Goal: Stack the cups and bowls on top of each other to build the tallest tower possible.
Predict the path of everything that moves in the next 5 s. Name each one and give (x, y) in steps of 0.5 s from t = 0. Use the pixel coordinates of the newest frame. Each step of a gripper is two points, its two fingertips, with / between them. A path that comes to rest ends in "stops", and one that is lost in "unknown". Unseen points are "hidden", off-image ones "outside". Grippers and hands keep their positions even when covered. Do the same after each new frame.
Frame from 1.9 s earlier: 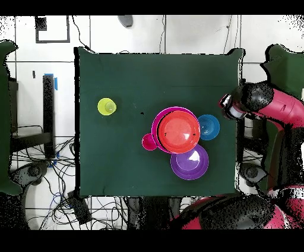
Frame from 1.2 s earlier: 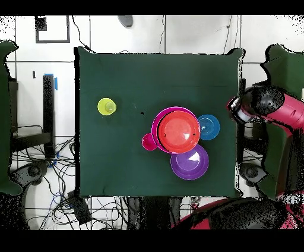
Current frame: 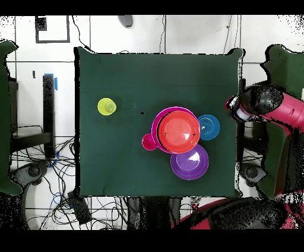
gripper: (229, 109)/(237, 115) (229, 108)/(236, 114) (226, 106)/(233, 112) (222, 102)/(229, 107) (219, 95)/(227, 100) (216, 93)/(225, 96) (217, 93)/(226, 95) (220, 93)/(229, 95) (215, 94)/(224, 96) (211, 92)/(220, 94) (209, 92)/(218, 93)

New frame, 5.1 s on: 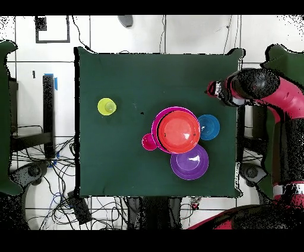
gripper: (208, 92)/(217, 93) (206, 91)/(215, 92) (205, 92)/(214, 93) (206, 95)/(215, 96) (208, 101)/(216, 102) (206, 104)/(215, 105) (206, 109)/(215, 110) (209, 115)/(218, 115) (211, 116)/(220, 117) (212, 114)/(220, 114) (213, 111)/(222, 111)

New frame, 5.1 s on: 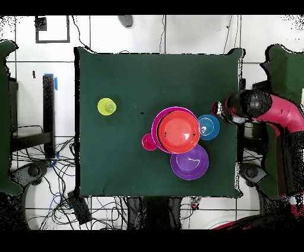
gripper: (213, 111)/(222, 111) (213, 111)/(222, 112) (213, 111)/(221, 112) (211, 112)/(220, 113) (208, 112)/(217, 113) (209, 112)/(217, 113) (210, 113)/(218, 113) (210, 113)/(218, 113) (211, 114)/(219, 114) (211, 119)/(219, 119) (212, 123)/(221, 123)

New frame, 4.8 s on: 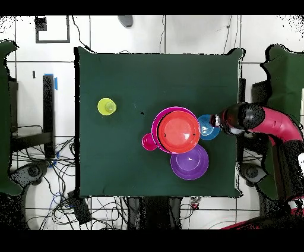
small blue bowl: (207, 127) (207, 127) (207, 127) (206, 127) (206, 127) (206, 127) (203, 128) (203, 128) (204, 128) (209, 127) (216, 125)
gripper: (211, 123)/(220, 122) (213, 124)/(221, 123) (212, 124)/(220, 124) (208, 126)/(216, 125) (207, 126)/(215, 125) (207, 126)/(215, 125) (211, 126)/(211, 126) (211, 126)/(211, 126) (212, 126)/(212, 126) (215, 126)/(215, 126) (225, 124)/(225, 124)

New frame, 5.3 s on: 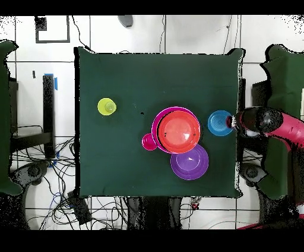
small blue bowl: (220, 123) (223, 119) (227, 114) (231, 109) (231, 104) (225, 97) (221, 91) (221, 86) (223, 82) (221, 87) (215, 89)
gripper: (230, 123)/(230, 123) (232, 121)/(232, 121) (236, 116)/(236, 116) (243, 111)/(243, 111) (244, 107)/(244, 107) (238, 99)/(238, 99) (234, 91)/(234, 91) (235, 87)/(235, 87) (239, 83)/(239, 83) (239, 86)/(239, 86) (232, 89)/(232, 89)

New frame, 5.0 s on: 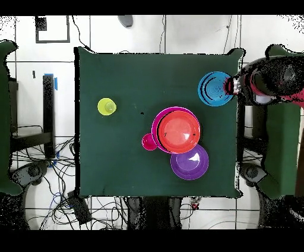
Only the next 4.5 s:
small blue bowl: (215, 89) (209, 91) (203, 92) (197, 93) (189, 97) (179, 102) (173, 105) (175, 106) (178, 108) (181, 110)
gripper: (232, 89)/(232, 89) (224, 91)/(224, 91) (218, 92)/(218, 92) (213, 92)/(213, 92) (205, 96)/(205, 96) (194, 102)/(194, 102) (188, 105)/(188, 105) (190, 106)/(190, 106) (192, 108)/(192, 108) (196, 111)/(196, 111)

